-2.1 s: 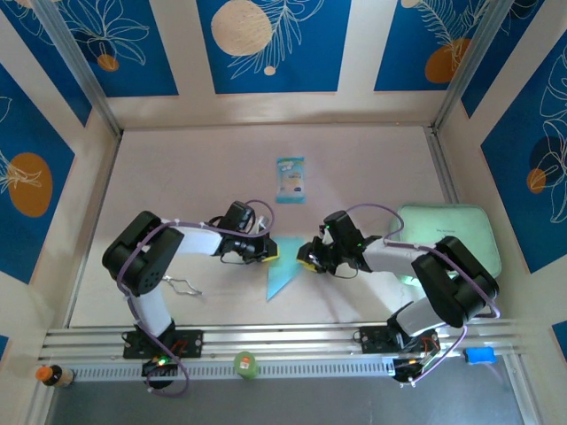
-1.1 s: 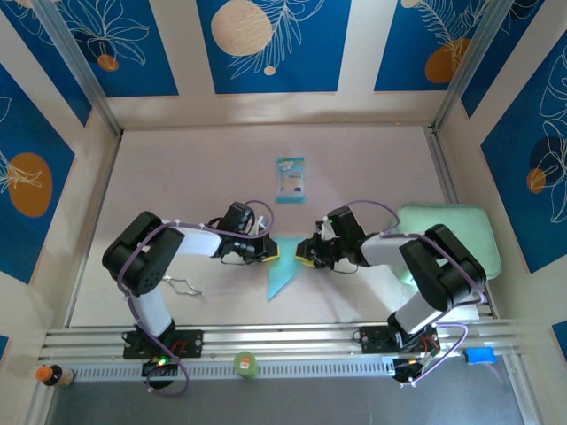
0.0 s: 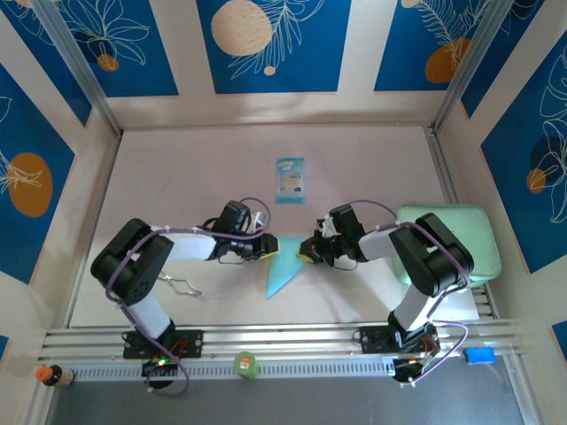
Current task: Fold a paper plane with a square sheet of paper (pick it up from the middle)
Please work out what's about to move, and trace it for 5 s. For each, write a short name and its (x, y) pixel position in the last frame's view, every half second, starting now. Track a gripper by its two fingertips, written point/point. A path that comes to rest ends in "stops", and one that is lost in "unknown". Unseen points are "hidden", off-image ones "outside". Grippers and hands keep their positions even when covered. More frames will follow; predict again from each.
robot's left gripper: (275, 252)/(280, 250) (272, 241)/(277, 240) (283, 271)/(293, 278) (280, 272)/(290, 284) (279, 273)/(286, 281) (280, 273)/(283, 277) (279, 272)/(283, 277) (279, 272)/(282, 276) stops
robot's right gripper: (298, 254)/(298, 254) (304, 255)/(304, 255) (309, 254)/(309, 254) (310, 255)/(310, 255) (308, 252)/(308, 252) (309, 252)/(309, 252) (309, 253)/(309, 253) (309, 253)/(309, 253) (308, 254)/(308, 254) (307, 253)/(307, 253) (310, 244)/(316, 251)

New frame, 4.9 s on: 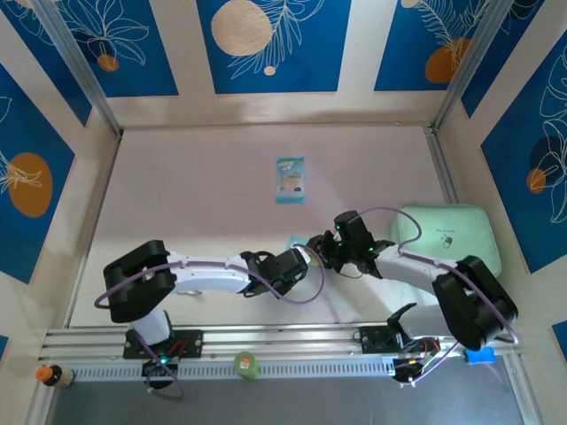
robot's left gripper: (282, 274)/(283, 275) (287, 276)/(289, 278) (289, 279)/(292, 281) (291, 279)/(293, 281) (294, 278)/(295, 279) (291, 278)/(291, 278) (289, 277)/(289, 278) (295, 275)/(295, 276) stops
robot's right gripper: (307, 249)/(312, 255) (322, 246)/(329, 252) (324, 249)/(331, 256) (320, 253)/(327, 259) (316, 259)/(319, 261) (309, 258)/(311, 258) (307, 255)/(308, 256) (309, 254)/(310, 255) (308, 257)/(309, 258) (305, 256)/(305, 256) (302, 253)/(302, 253)

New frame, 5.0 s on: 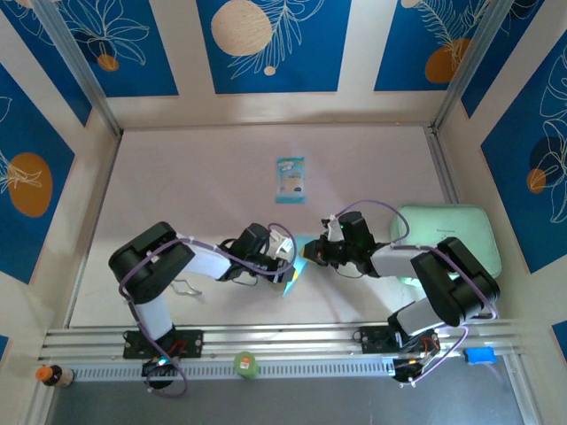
robot's left gripper: (295, 275)/(296, 275) (295, 275)/(295, 275) (294, 274)/(295, 274) (294, 274)/(297, 275) (289, 278)/(290, 278) (289, 281)/(289, 281) (286, 283)/(288, 283) (282, 287)/(283, 287) (281, 288)/(281, 288) (279, 290)/(280, 290) (271, 294)/(274, 294)

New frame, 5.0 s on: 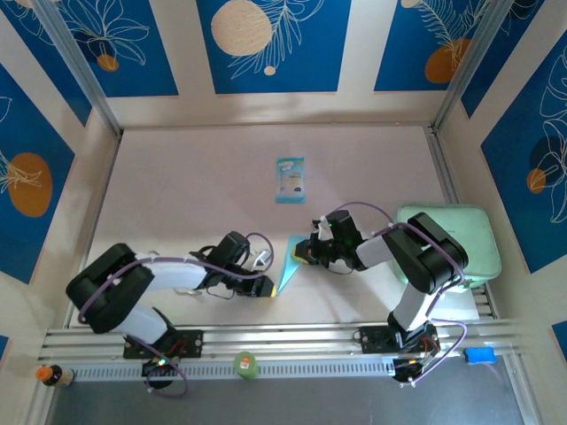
robot's left gripper: (272, 294)/(275, 294) (287, 274)/(287, 274) (300, 274)/(300, 274) (292, 280)/(292, 280) (280, 290)/(280, 290) (277, 291)/(277, 291) (294, 271)/(295, 271) (296, 266)/(296, 266) (291, 270)/(291, 270) stops
robot's right gripper: (294, 254)/(294, 254) (294, 254)/(294, 254) (294, 254)/(294, 254) (294, 254)/(294, 254) (294, 254)/(294, 254) (294, 254)/(294, 254) (294, 254)/(294, 254) (294, 254)/(294, 254) (304, 250)/(304, 250) (313, 249)/(314, 249) (298, 255)/(298, 255)

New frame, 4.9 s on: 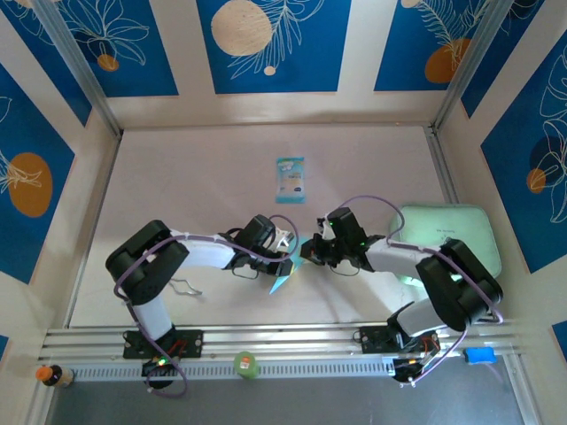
robot's left gripper: (291, 271)/(291, 271) (290, 271)/(291, 271) (292, 271)/(292, 271) (293, 271)/(293, 271) (293, 271)/(293, 271) (286, 274)/(287, 274) (285, 278)/(287, 278) stops
robot's right gripper: (301, 254)/(301, 254) (294, 256)/(294, 256) (300, 250)/(300, 250) (315, 237)/(315, 237) (299, 241)/(299, 241) (296, 255)/(296, 255) (297, 254)/(297, 254) (298, 253)/(298, 253) (287, 267)/(287, 267) (299, 253)/(299, 253) (316, 241)/(316, 241)

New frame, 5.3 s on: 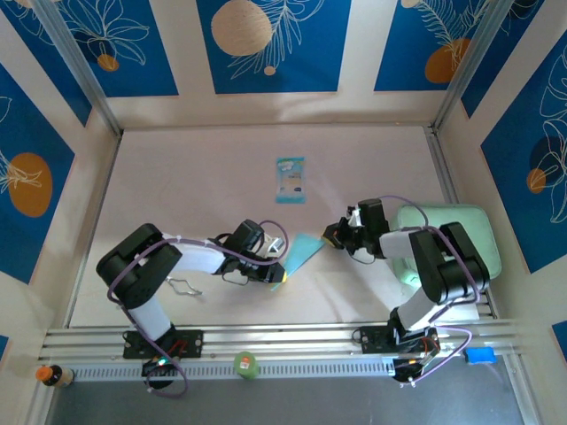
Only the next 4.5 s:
robot's left gripper: (284, 281)/(285, 281) (284, 280)/(285, 280) (283, 281)/(284, 281) (268, 293)/(268, 293) (260, 270)/(266, 270) (277, 259)/(282, 258) (277, 262)/(281, 261) (277, 263)/(282, 262) (280, 263)/(283, 262) (284, 263)/(287, 262)
robot's right gripper: (323, 235)/(323, 235) (308, 239)/(308, 239) (297, 259)/(297, 259) (295, 254)/(295, 254) (293, 247)/(294, 247) (301, 264)/(304, 266) (298, 267)/(301, 268) (295, 266)/(298, 268) stops

